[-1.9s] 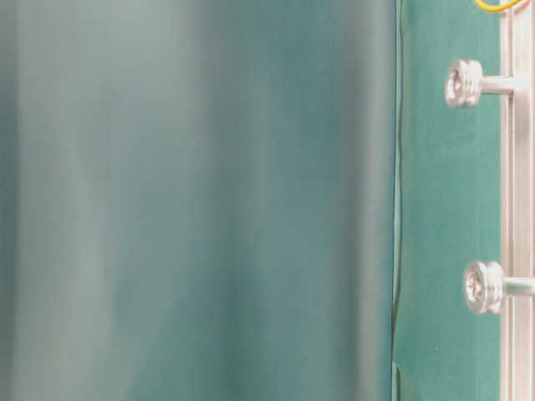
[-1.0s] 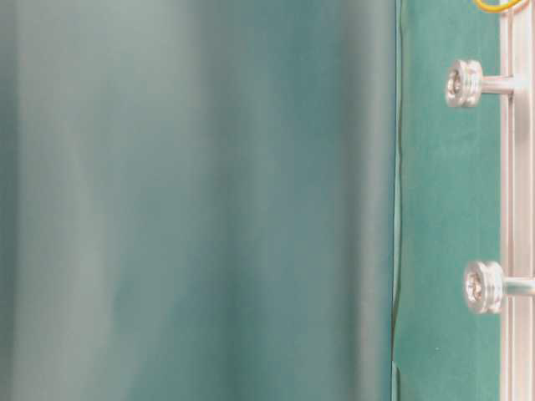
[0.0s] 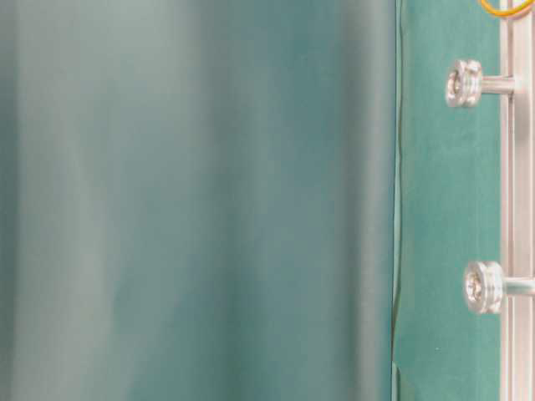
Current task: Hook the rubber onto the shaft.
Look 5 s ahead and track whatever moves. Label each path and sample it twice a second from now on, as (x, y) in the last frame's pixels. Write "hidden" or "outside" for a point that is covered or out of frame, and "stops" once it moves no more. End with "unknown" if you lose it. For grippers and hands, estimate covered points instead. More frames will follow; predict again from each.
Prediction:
orange rubber band: (505, 5) (502, 6) (443, 7) (374, 7) (326, 8) (316, 47) (323, 78) (332, 83) (382, 85) (441, 90) (453, 90)
robot's right gripper: outside outside outside outside outside outside (298, 32) (298, 33) (379, 22) (438, 43) (441, 42)

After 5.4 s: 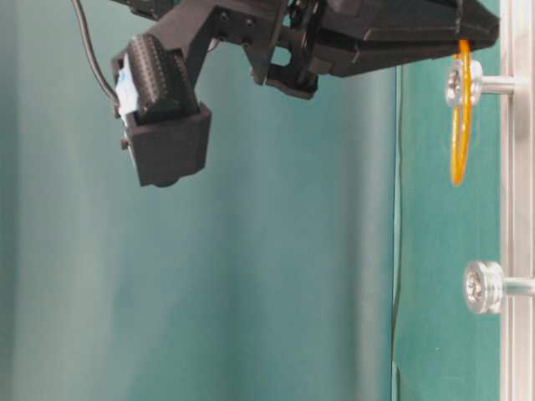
orange rubber band: (462, 90) (461, 90) (466, 85) (471, 67) (473, 62) (461, 69) (454, 71) (452, 69) (451, 76) (449, 96) (444, 123)
robot's right gripper: (446, 33) (445, 28) (451, 20) (466, 0) outside (459, 7) (448, 9) (448, 8) (458, 27) (440, 99) (414, 176)

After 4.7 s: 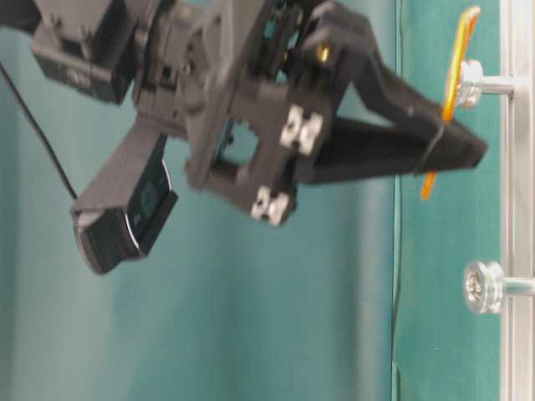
orange rubber band: (449, 103) (444, 128) (445, 144) (446, 164) (444, 180) (449, 185) (448, 186) (452, 191) (458, 196) (465, 202) (471, 204)
aluminium rail with pulley shafts: (512, 190) (512, 190) (512, 190) (512, 190) (512, 191) (512, 200) (512, 200) (512, 200) (512, 200) (513, 203) (513, 205)
robot's right gripper: (427, 139) (412, 192) (407, 242) (412, 279) (406, 317) (411, 315) (408, 314) (423, 330) (426, 338) (441, 349) (458, 349)

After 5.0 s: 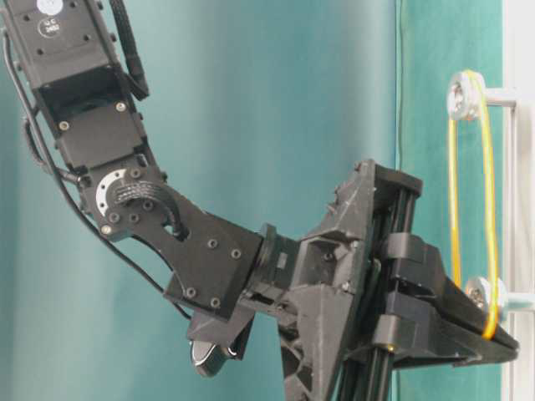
orange rubber band: (471, 204) (472, 206) (473, 207) (474, 207) (476, 207) (477, 207) (479, 207) (480, 205) (493, 201) stops
robot's right gripper: (457, 349) (453, 349) (462, 357) (462, 357) (470, 356) (476, 355) (478, 353) (491, 344) (517, 312) (521, 270) (509, 236)

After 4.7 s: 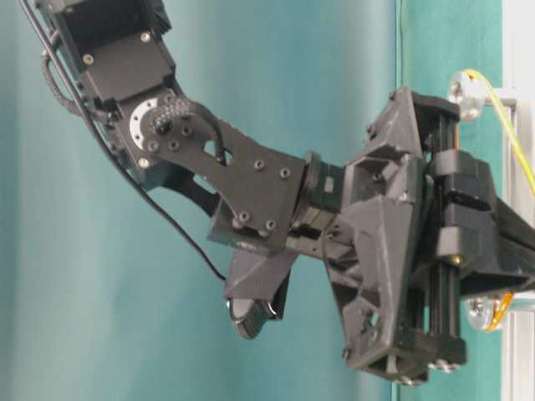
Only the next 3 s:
orange rubber band: (495, 200) (493, 200) (492, 200) (490, 200) (490, 200) (489, 199) (484, 199)
robot's right gripper: (516, 258) (505, 223) (502, 210) (500, 215) (498, 220) (499, 212) (487, 214)

